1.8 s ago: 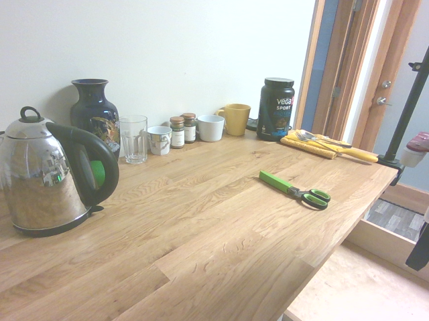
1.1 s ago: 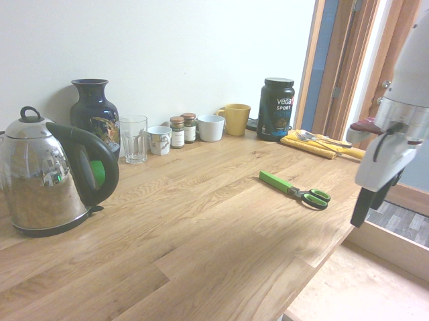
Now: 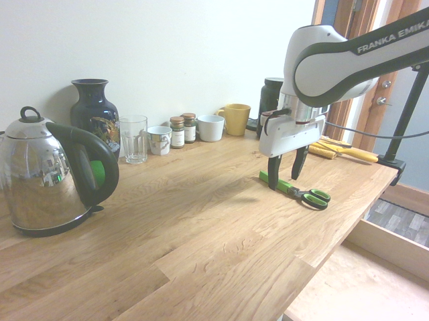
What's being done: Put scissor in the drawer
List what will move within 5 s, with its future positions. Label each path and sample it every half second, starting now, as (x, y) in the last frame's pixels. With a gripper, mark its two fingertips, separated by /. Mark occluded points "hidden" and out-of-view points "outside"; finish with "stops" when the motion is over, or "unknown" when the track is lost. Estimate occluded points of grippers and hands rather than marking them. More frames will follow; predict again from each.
green and black scissors: (296, 191) (294, 191) (292, 191) (291, 193) (290, 194) stops
white gripper with black fingers: (273, 189)/(294, 179) (263, 191)/(282, 181) (267, 193)/(277, 186) (267, 189)/(276, 183) (267, 185)/(274, 180) (272, 179)/(278, 175) (277, 173)/(281, 171) (283, 171)/(287, 169) (291, 184)/(302, 179) (289, 194)/(308, 185) (283, 196)/(303, 187)

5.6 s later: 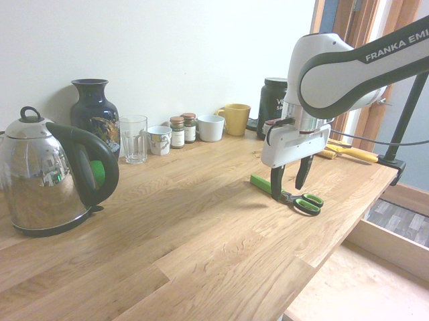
green and black scissors: (288, 196) (288, 196) (288, 196) (288, 196) (290, 195) (293, 187) (305, 179) (332, 171) (358, 162) (403, 184) (428, 229)
white gripper with black fingers: (276, 199)/(298, 189) (273, 202)/(296, 191) (271, 205)/(294, 194) (278, 204)/(292, 197) (284, 202)/(291, 197) (285, 193)/(292, 188) (296, 184)/(303, 180) (321, 176)/(328, 172) (346, 168)/(353, 164) (393, 187)/(400, 183) outside

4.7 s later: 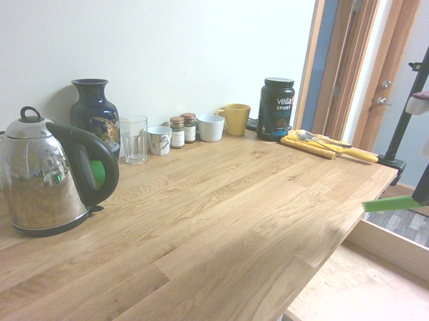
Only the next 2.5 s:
green and black scissors: (426, 200) (428, 248) (428, 295) (411, 304) (395, 313) (382, 320)
white gripper with black fingers: (418, 203)/(424, 199) outside (420, 298)/(427, 292) outside outside outside

